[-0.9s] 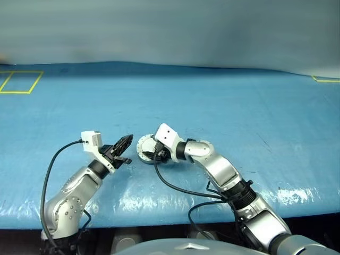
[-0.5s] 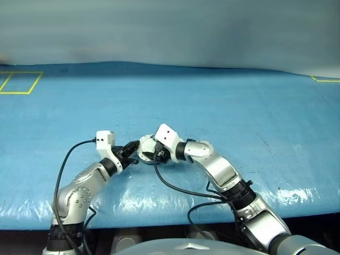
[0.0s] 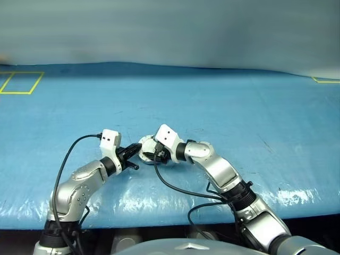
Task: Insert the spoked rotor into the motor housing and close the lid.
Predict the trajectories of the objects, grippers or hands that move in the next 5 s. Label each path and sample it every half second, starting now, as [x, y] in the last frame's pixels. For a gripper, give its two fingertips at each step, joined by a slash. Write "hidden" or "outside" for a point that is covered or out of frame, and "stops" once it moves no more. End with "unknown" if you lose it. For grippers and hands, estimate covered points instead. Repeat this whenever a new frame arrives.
round silver lid: [152, 148] [153, 149] [159, 150] [157, 149] [156, 150] [156, 150] [157, 150] [158, 150] [157, 150] [154, 151] [153, 151]
round metal motor housing: [152, 151] [154, 151] [159, 153] [157, 153] [157, 153] [157, 153] [157, 153] [158, 153] [157, 154] [154, 154] [153, 154]
left gripper: [142, 144]/[139, 148] [143, 146]/[140, 149] [143, 148]/[141, 152] [137, 146]/[135, 149] [140, 133]/[138, 137] [149, 139]/[146, 144] [149, 139]/[146, 144] [150, 140]/[147, 145] [149, 140]/[146, 146] [147, 139]/[144, 146] [145, 139]/[143, 146]
right gripper: [142, 153]/[156, 137] [143, 154]/[157, 137] [150, 154]/[163, 137] [147, 152]/[161, 135] [147, 153]/[161, 135] [148, 153]/[163, 136] [156, 152]/[171, 142] [165, 151]/[179, 149] [168, 151]/[174, 155] [169, 152]/[171, 156] [164, 153]/[167, 158]

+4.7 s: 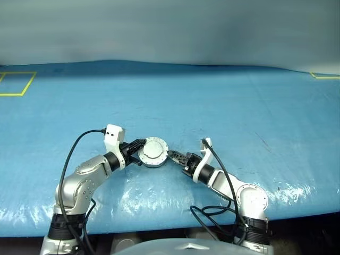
round silver lid: [153, 151] [152, 150] [151, 150] [151, 150] [152, 143] [151, 132] [139, 127] [132, 132] [132, 122] [133, 108] [139, 99]
round metal motor housing: [153, 154] [152, 154] [151, 153] [151, 153] [152, 147] [151, 135] [140, 130] [132, 135] [132, 125] [133, 111] [140, 103]
left gripper: [146, 139]/[143, 146] [145, 139]/[142, 146] [143, 139]/[141, 146] [143, 139]/[141, 146] [138, 136]/[136, 143] [131, 131]/[129, 139] [130, 126]/[132, 140] [134, 126]/[134, 139] [136, 115]/[135, 127] [138, 102]/[136, 112] [145, 94]/[143, 104]
right gripper: [167, 151]/[170, 156] [162, 154]/[165, 159] [157, 156]/[161, 162] [157, 156]/[161, 162] [158, 150]/[161, 155] [158, 139]/[160, 145] [147, 134]/[151, 141] [141, 139]/[145, 146] [148, 145]/[157, 145] [158, 151]/[173, 142] [164, 155]/[183, 141]

